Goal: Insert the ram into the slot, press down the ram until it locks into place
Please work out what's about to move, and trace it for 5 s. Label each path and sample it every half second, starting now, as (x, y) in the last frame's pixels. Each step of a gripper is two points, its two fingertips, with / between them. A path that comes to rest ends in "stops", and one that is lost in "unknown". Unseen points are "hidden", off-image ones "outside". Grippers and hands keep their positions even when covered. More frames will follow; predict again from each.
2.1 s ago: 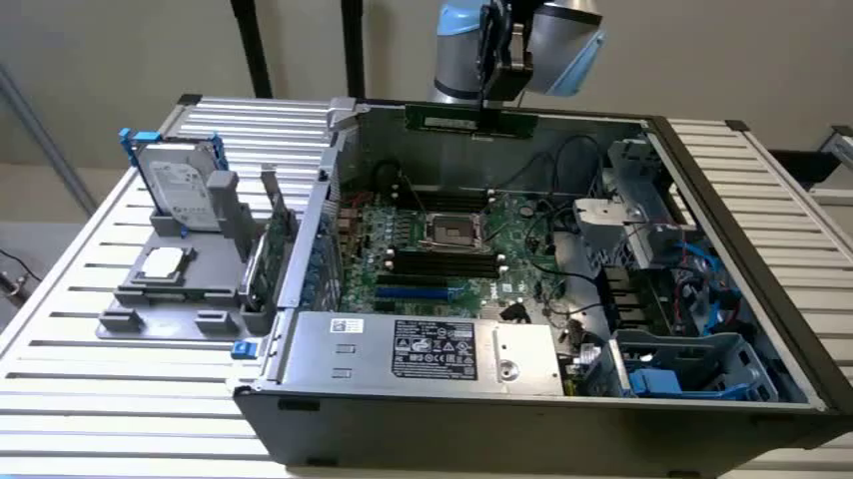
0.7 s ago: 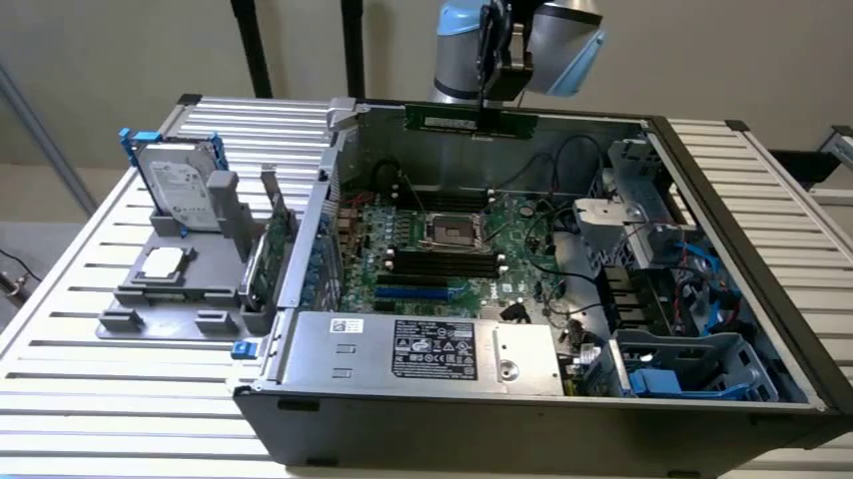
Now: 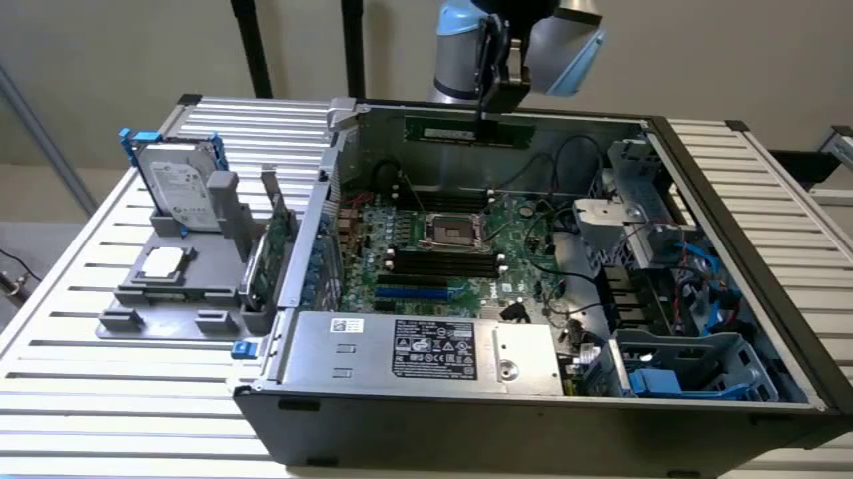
green RAM stick: (469, 133) (467, 141) (460, 149) (452, 156) (449, 164) (448, 170) (448, 177) (449, 184) (449, 190) (449, 195) (449, 201)
gripper: (489, 126)/(489, 128) (487, 135)/(487, 136) (480, 141)/(481, 143) (470, 147)/(471, 149) (469, 154)/(469, 156) (467, 160)/(468, 162) (467, 166)/(467, 168) (467, 173)/(467, 175) (466, 179)/(467, 181) (466, 185)/(466, 187) (466, 190)/(466, 192)

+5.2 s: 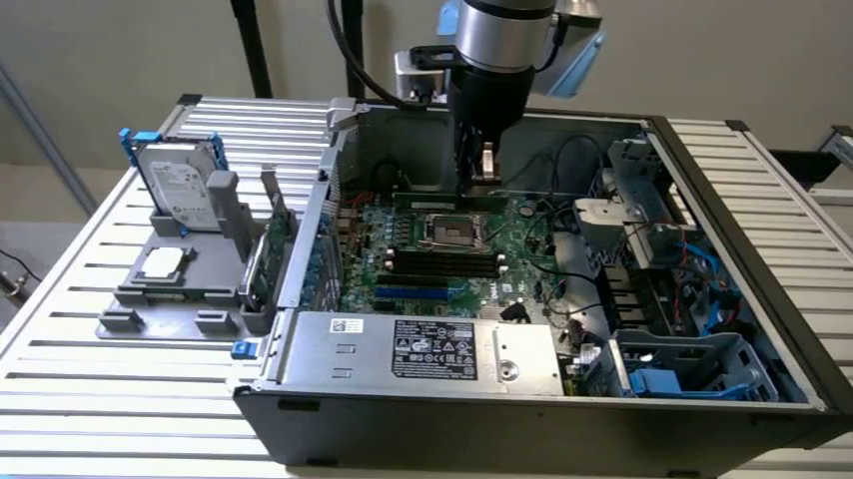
green RAM stick: (449, 204) (449, 210) (449, 217) (449, 224) (449, 230) (449, 236) (448, 241) (447, 245) (446, 248) stops
gripper: (465, 193)/(466, 195) (464, 201)/(465, 203) (464, 209)/(464, 210) (463, 215)/(463, 217) (462, 219)/(462, 221) (461, 223)/(461, 225) (460, 227)/(460, 229) (459, 232)/(460, 234) (458, 236)/(459, 238) stops

